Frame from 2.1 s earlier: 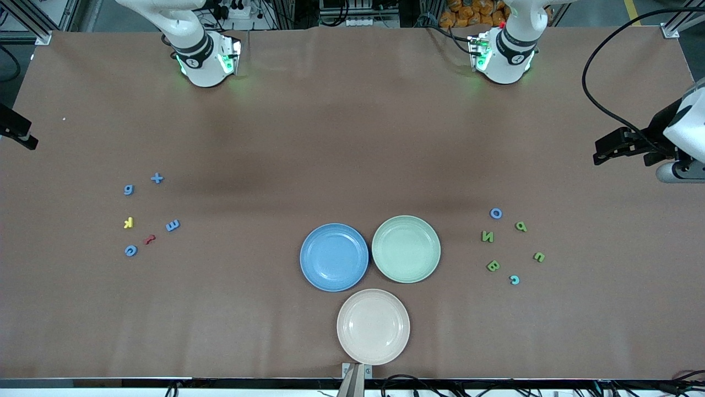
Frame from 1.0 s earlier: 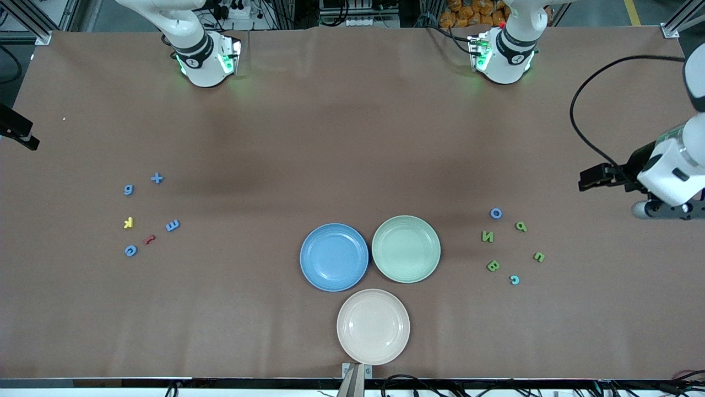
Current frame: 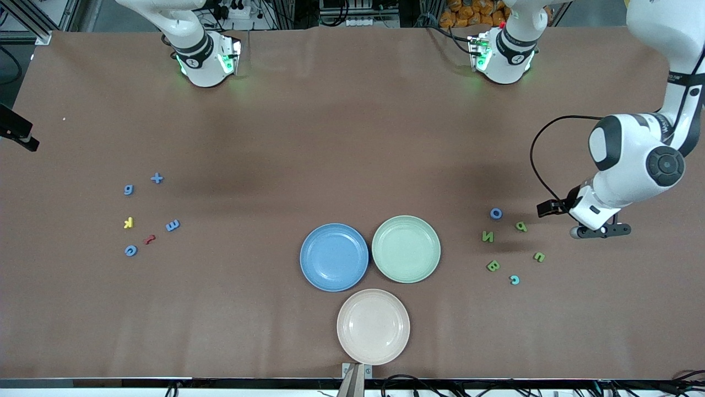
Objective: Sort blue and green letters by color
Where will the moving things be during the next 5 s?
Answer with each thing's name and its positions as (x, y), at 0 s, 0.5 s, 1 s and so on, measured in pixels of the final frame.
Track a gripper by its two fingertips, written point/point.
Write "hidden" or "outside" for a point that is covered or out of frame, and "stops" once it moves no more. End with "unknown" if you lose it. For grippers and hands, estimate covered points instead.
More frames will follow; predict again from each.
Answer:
robot's left gripper: (540, 215)/(570, 213) (527, 218)/(556, 216) (521, 218)/(550, 217) (520, 217)/(548, 216) (517, 216)/(545, 215) (513, 218)/(541, 218) (512, 223)/(540, 223) (516, 225)/(531, 225) (519, 226)/(527, 226) (522, 233)/(531, 233) (475, 228)/(484, 226)
robot's right gripper: outside/(36, 148) outside/(36, 149) (19, 175)/(64, 174) (70, 194)/(107, 193) (107, 217)/(138, 210) (139, 226)/(169, 214) (155, 235)/(181, 220) (155, 236)/(181, 221) (158, 232)/(183, 217) (162, 231)/(180, 220) (165, 230)/(176, 224)

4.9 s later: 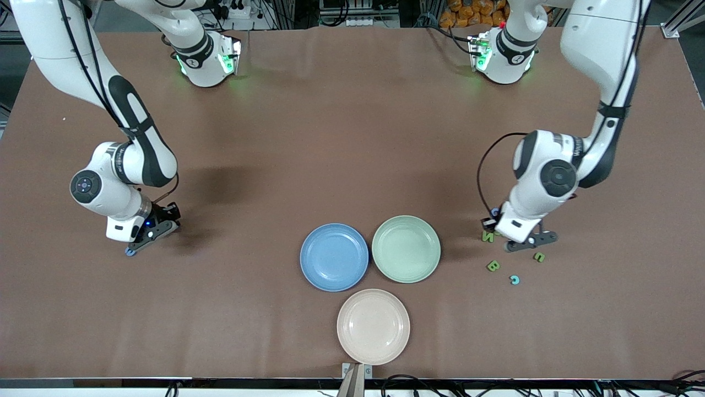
blue letter E: hidden (186, 228) (226, 228) (271, 229) hidden hidden (322, 251) stops
robot's left gripper: (492, 230)/(501, 228) (443, 231)/(450, 227) (414, 238)/(421, 234) (410, 249)/(429, 236) (440, 247)/(469, 239) (471, 239)/(501, 239) (470, 230)/(498, 232) (475, 228)/(503, 232) (476, 228)/(504, 233) (475, 231)/(503, 236) (477, 234)/(498, 238)
robot's right gripper: (166, 230)/(176, 223) (179, 231)/(189, 224) (221, 227)/(232, 223) (267, 228)/(279, 228) (298, 240)/(309, 242) (308, 241)/(324, 245) (293, 242)/(320, 248) (260, 237)/(287, 238) (201, 237)/(228, 229) (159, 226)/(187, 212) (134, 213)/(158, 194)

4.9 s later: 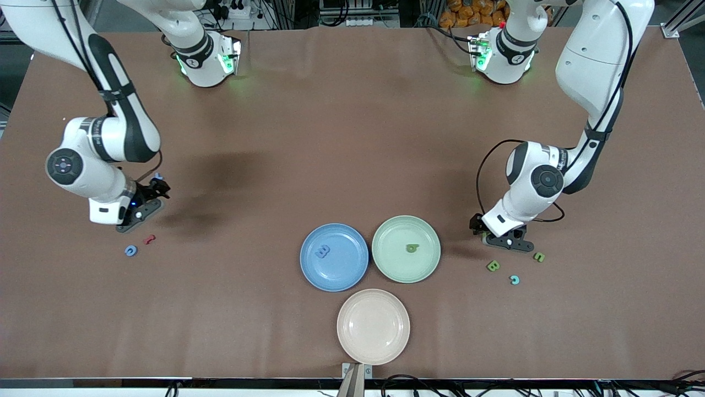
green letter N: (487, 236) hidden hidden hidden hidden hidden hidden (423, 240) stops
blue letter X: (157, 178) hidden hidden (157, 178) (157, 178) (157, 178) (157, 178) (157, 179) (156, 184) (167, 194) (200, 206)
robot's left gripper: (475, 233)/(501, 237) (482, 236)/(492, 238) (485, 235)/(495, 237) (470, 233)/(480, 233) (431, 232)/(441, 231) (416, 239)/(431, 234) (422, 245)/(450, 237) (471, 247)/(502, 246) (518, 241)/(549, 249) (539, 239)/(567, 254) (529, 239)/(556, 256)
robot's right gripper: (140, 215)/(166, 197) (137, 204)/(159, 184) (134, 199)/(153, 178) (139, 191)/(157, 169) (140, 188)/(158, 168) (142, 188)/(160, 168) (144, 189)/(162, 169) (147, 188)/(161, 174) (150, 185)/(157, 178) (158, 198)/(166, 191) (194, 210)/(202, 203)

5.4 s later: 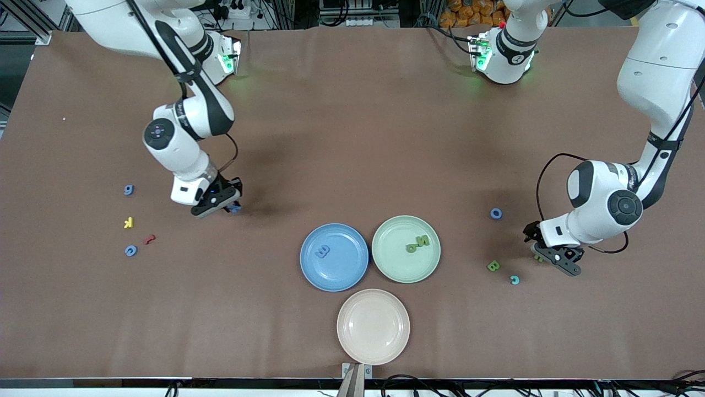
blue letter X: (233, 207) (275, 210) (312, 220) (335, 232) (340, 240) stops
green letter U: (539, 257) (539, 257) hidden hidden hidden hidden hidden (418, 244) stops
robot's left gripper: (527, 241)/(553, 258) (527, 243)/(553, 261) (533, 251)/(544, 259) (533, 253)/(541, 258) (502, 249)/(511, 252) (460, 241)/(469, 242) (429, 235)/(437, 235) (416, 238)/(432, 236) (435, 248)/(466, 247) (476, 252)/(506, 262) (479, 252)/(510, 262)
robot's right gripper: (229, 210)/(238, 205) (267, 212)/(276, 209) (304, 220)/(314, 218) (328, 229)/(338, 228) (322, 231)/(343, 228) (276, 238)/(305, 233) (228, 237)/(257, 232) (179, 226)/(207, 216) (138, 218)/(165, 205) (121, 205)/(148, 194) (116, 199)/(143, 188)

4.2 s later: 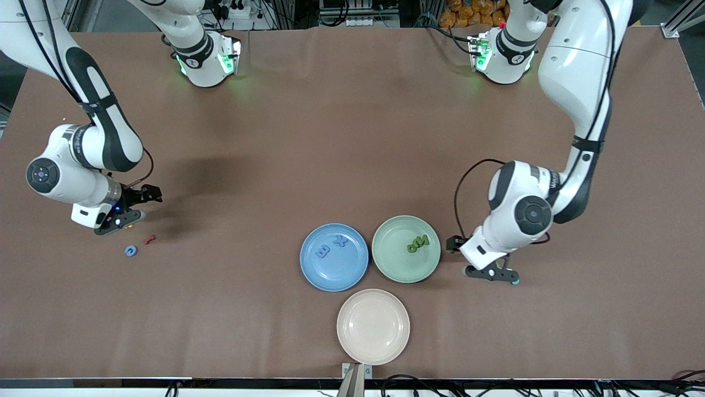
robot's left gripper: (452, 250)/(482, 254) (480, 253)/(511, 263) (481, 250)/(511, 262) (496, 249)/(524, 265) (491, 243)/(518, 260) (491, 242)/(517, 260) (491, 243)/(519, 259) (486, 242)/(511, 263) (493, 244)/(515, 268) (487, 250)/(507, 274) (481, 251)/(501, 274)
robot's right gripper: (132, 212)/(159, 200) (118, 203)/(145, 192) (113, 197)/(140, 187) (114, 194)/(140, 187) (116, 193)/(140, 187) (123, 193)/(131, 191) (127, 197)/(134, 194) (152, 216)/(160, 213) (197, 221)/(205, 220) (246, 226)/(253, 227) (298, 231)/(305, 234)

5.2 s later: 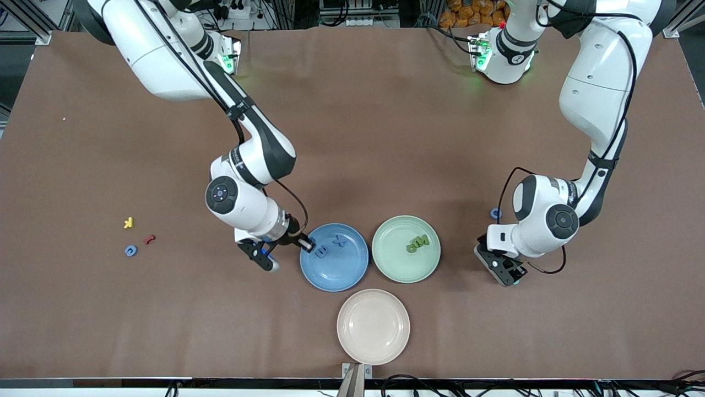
robot's left gripper: (480, 251)/(500, 275) (482, 256)/(495, 272) (486, 261)/(492, 268) (493, 260)/(500, 266) (463, 247)/(471, 252) (424, 234)/(432, 238) (414, 233)/(431, 237) (415, 237)/(446, 243) (474, 246)/(506, 245) (533, 248)/(562, 240) (554, 250)/(585, 242)
robot's right gripper: (307, 242)/(314, 247) (321, 260)/(329, 268) (309, 252)/(330, 268) (263, 256)/(289, 265) (200, 257)/(230, 259) (135, 264)/(166, 252) (104, 275)/(130, 252) (112, 274)/(132, 249) (118, 262)/(138, 238) (125, 259)/(143, 235) (125, 260)/(144, 235)

